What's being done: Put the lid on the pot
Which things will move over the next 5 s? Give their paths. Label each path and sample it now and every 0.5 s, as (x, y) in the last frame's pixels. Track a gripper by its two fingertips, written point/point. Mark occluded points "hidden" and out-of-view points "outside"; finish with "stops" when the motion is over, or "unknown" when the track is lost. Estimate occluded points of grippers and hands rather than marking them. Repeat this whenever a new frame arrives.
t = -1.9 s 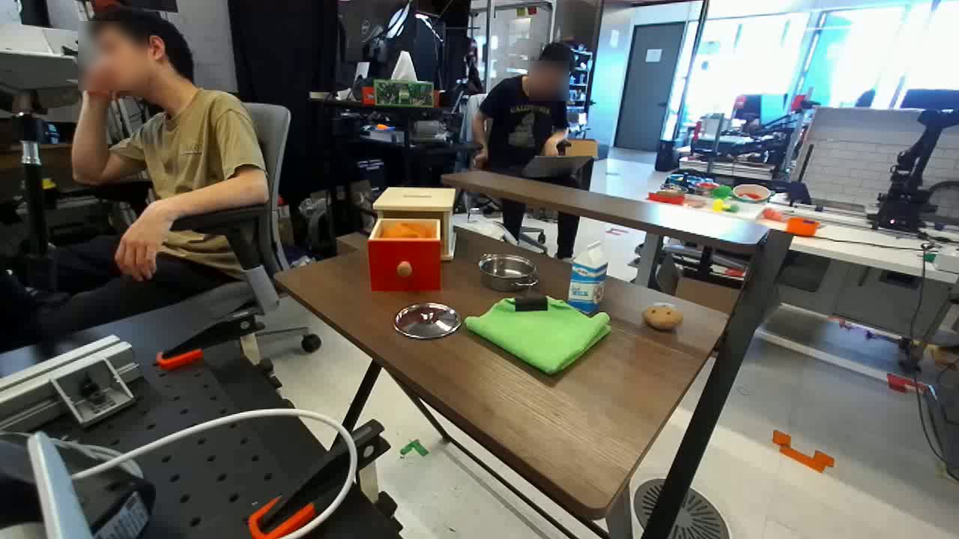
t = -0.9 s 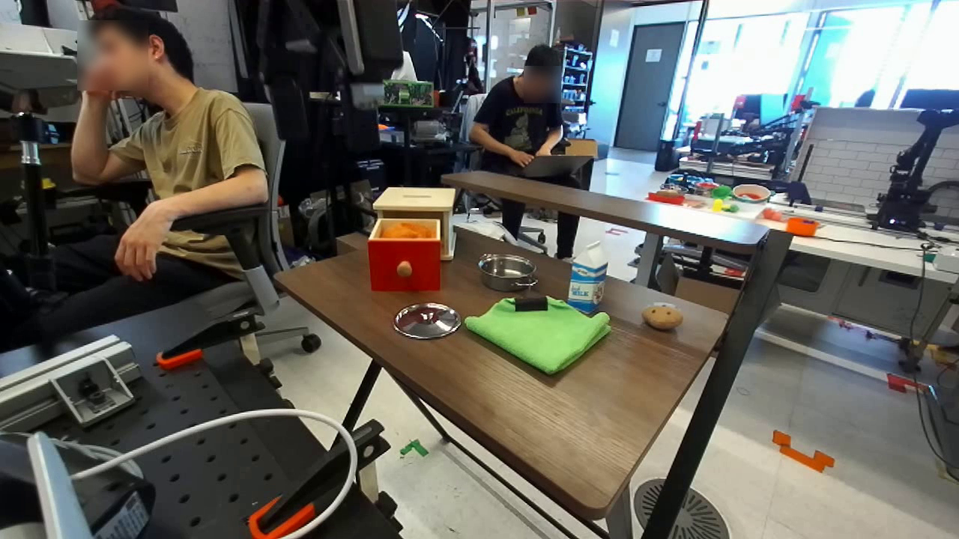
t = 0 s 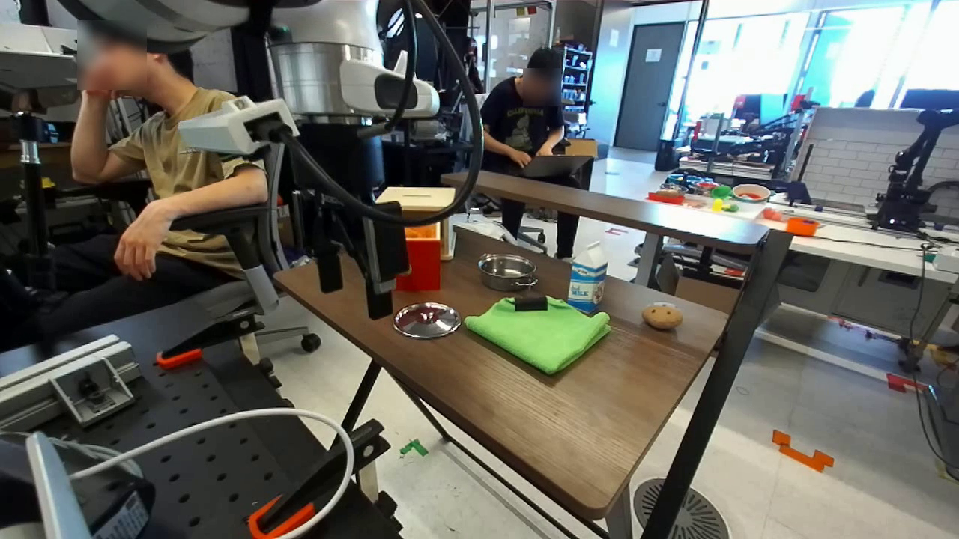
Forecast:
gripper: (379, 316)/(334, 293) (382, 313)/(337, 291) (431, 308)/(384, 291) (435, 316)/(396, 296) (446, 310)/(411, 290) (443, 317)/(418, 302) (440, 310)/(428, 303) (446, 305)/(426, 294) (440, 306)/(423, 296) stops

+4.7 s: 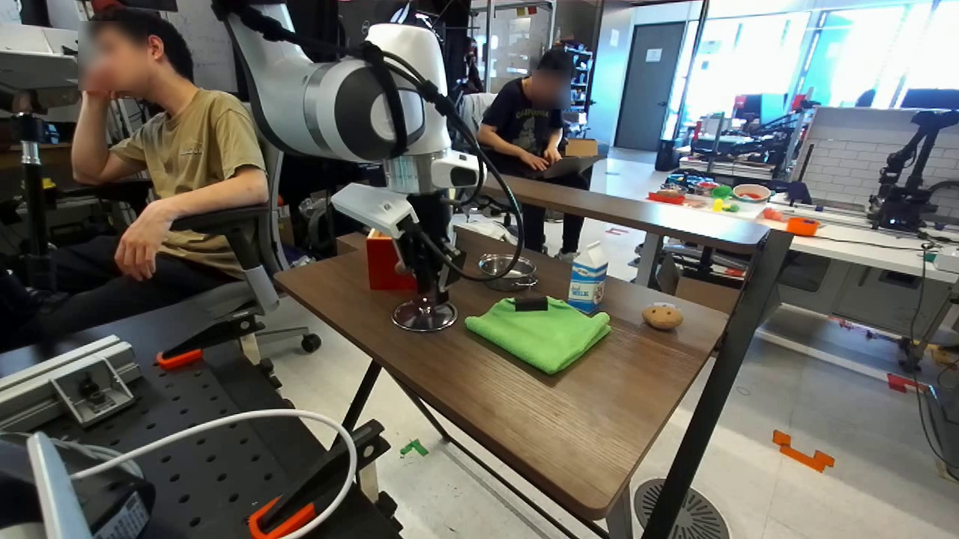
round steel lid: (424, 314) (424, 314) (424, 314) (425, 315) (428, 316) (426, 314) (426, 314) (428, 315) (431, 307) (442, 284) (465, 266)
gripper: (442, 302)/(425, 293) (434, 306)/(417, 297) (431, 313)/(414, 303) (428, 311)/(415, 305) (431, 312)/(421, 307) (441, 314)/(412, 299) (442, 315)/(411, 299) (431, 319)/(419, 312) (429, 315)/(421, 311) (439, 283)/(430, 280) (466, 268)/(458, 264)

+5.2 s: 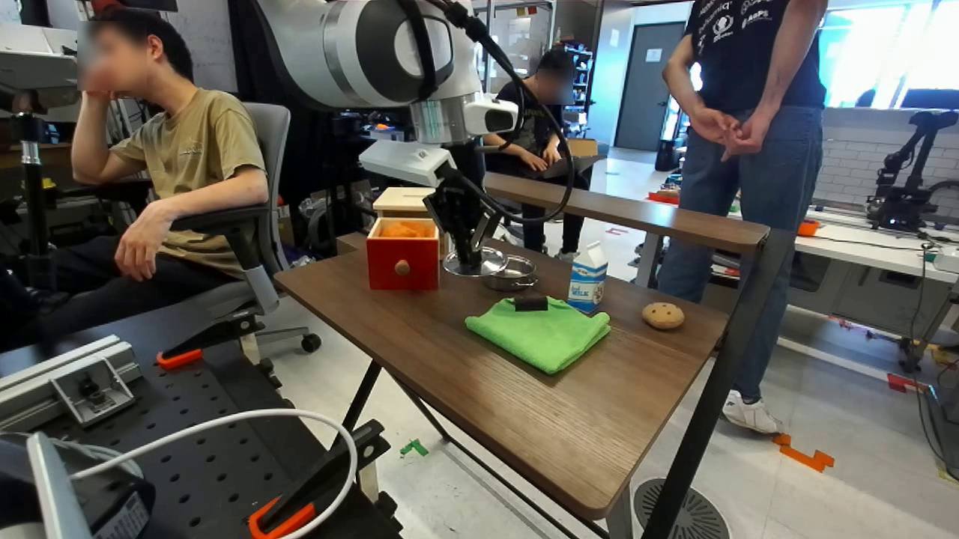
round steel lid: (475, 260) (483, 263) (498, 263) (509, 263) (511, 265) (509, 263) (508, 262) (508, 262) (506, 262) (501, 262) (491, 262)
gripper: (474, 263)/(465, 260) (483, 265)/(476, 262) (500, 263)/(492, 259) (509, 266)/(502, 263) (513, 266)/(505, 263) (510, 264)/(503, 261) (508, 264)/(501, 261) (508, 264)/(501, 261) (506, 264)/(499, 260) (507, 266)/(493, 261) (507, 272)/(481, 261)

